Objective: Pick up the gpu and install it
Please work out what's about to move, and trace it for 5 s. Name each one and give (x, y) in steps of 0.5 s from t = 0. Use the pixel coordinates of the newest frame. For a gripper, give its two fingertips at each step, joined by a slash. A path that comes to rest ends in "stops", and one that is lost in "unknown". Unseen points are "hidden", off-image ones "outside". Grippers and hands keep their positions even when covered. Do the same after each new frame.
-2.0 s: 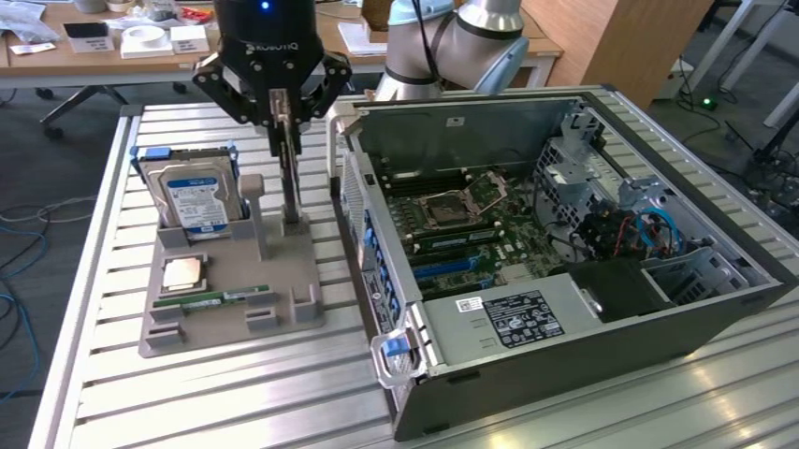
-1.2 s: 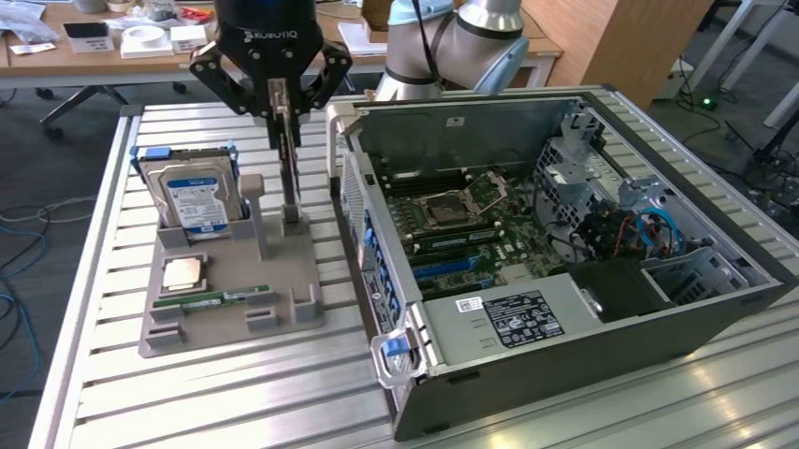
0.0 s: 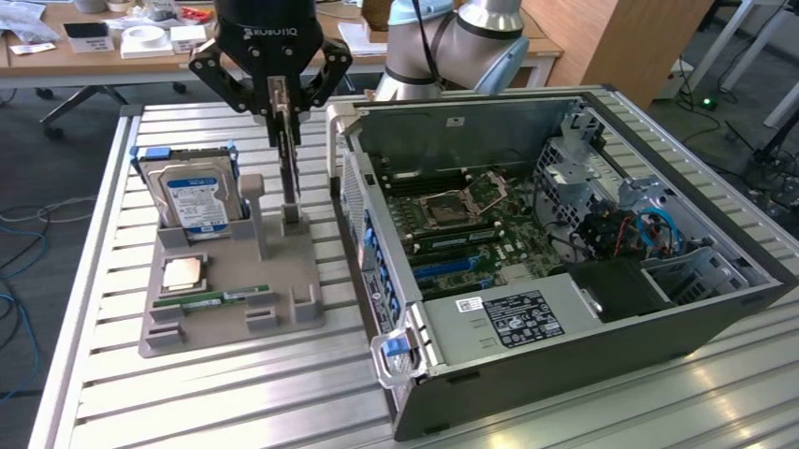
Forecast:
graphics card: (285, 146) (284, 142) (283, 140) (283, 140) (286, 140) (295, 139) (305, 138) (317, 137) (327, 136) (338, 135) (353, 134)
gripper: (293, 140)/(277, 141) (293, 137)/(276, 138) (293, 136)/(276, 137) (293, 136)/(276, 137) (296, 135)/(279, 137) (303, 135)/(286, 136) (311, 134)/(295, 135) (320, 133)/(304, 134) (331, 132)/(315, 134) (342, 131)/(327, 132) (356, 130)/(340, 131)

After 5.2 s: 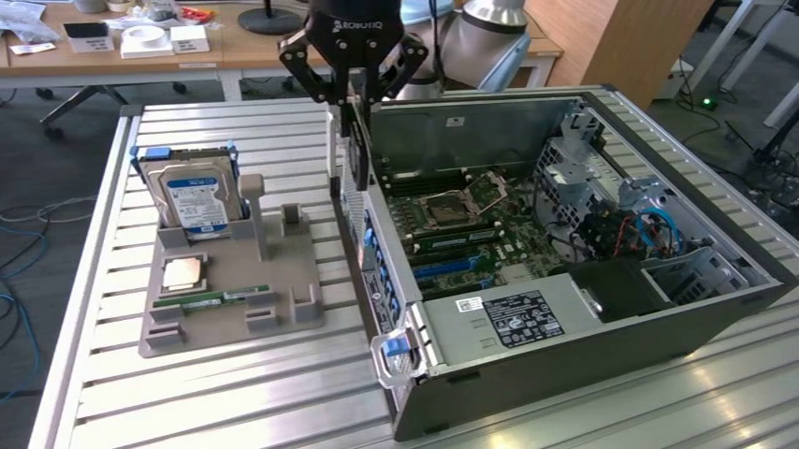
graphics card: (358, 133) (375, 132) (391, 130) (407, 129) (422, 127) (436, 126) (447, 126) (455, 125) (462, 124) (469, 123) (469, 123)
gripper: (361, 130)/(346, 131) (376, 128)/(361, 129) (392, 127)/(377, 128) (407, 126)/(392, 127) (420, 125)/(406, 126) (431, 124)/(417, 125) (442, 123)/(428, 124) (451, 122)/(438, 123) (461, 121)/(447, 122) stops

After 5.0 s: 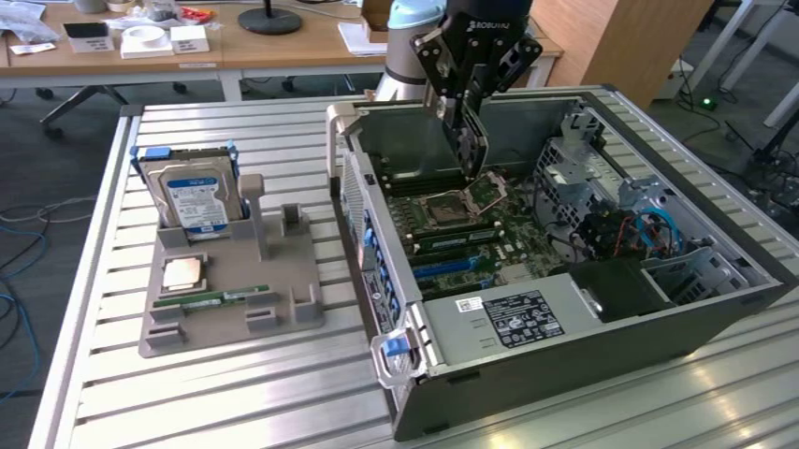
graphics card: (469, 123) (474, 123) (482, 122) (490, 122) (498, 121) (505, 121) (511, 120) (517, 119) (523, 118) (529, 118) (535, 118)
gripper: (466, 120)/(452, 121) (468, 120)/(455, 121) (476, 120)/(463, 121) (486, 119)/(473, 120) (495, 118)/(483, 119) (504, 117)/(491, 118) (509, 117)/(496, 118) (516, 116)/(504, 117) (526, 116)/(513, 117) (535, 115)/(523, 116) (543, 114)/(531, 115)

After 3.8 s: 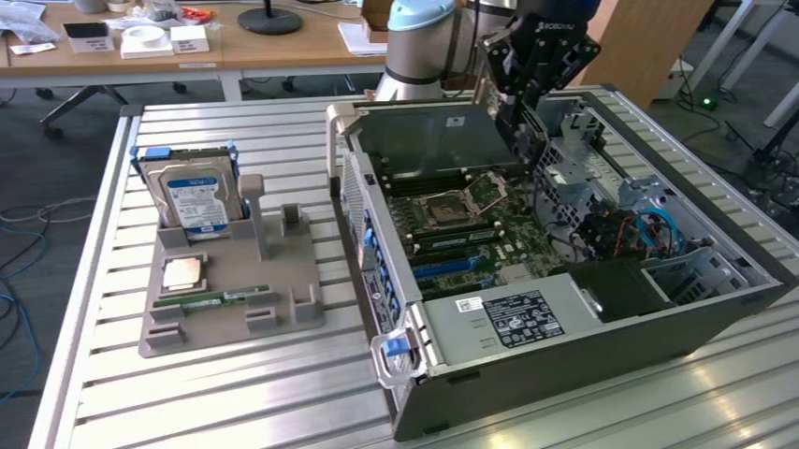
graphics card: (521, 118) (527, 118) (533, 118) (538, 118) (544, 117) (547, 117) (550, 117) (552, 116) (554, 116) stops
gripper: (522, 116)/(510, 117) (531, 115)/(519, 116) (540, 115)/(528, 115) (547, 114)/(535, 115) (549, 114)/(537, 115) (549, 114)/(537, 115) (550, 114)/(538, 115) (554, 113)/(542, 114) (558, 113)/(546, 114) stops

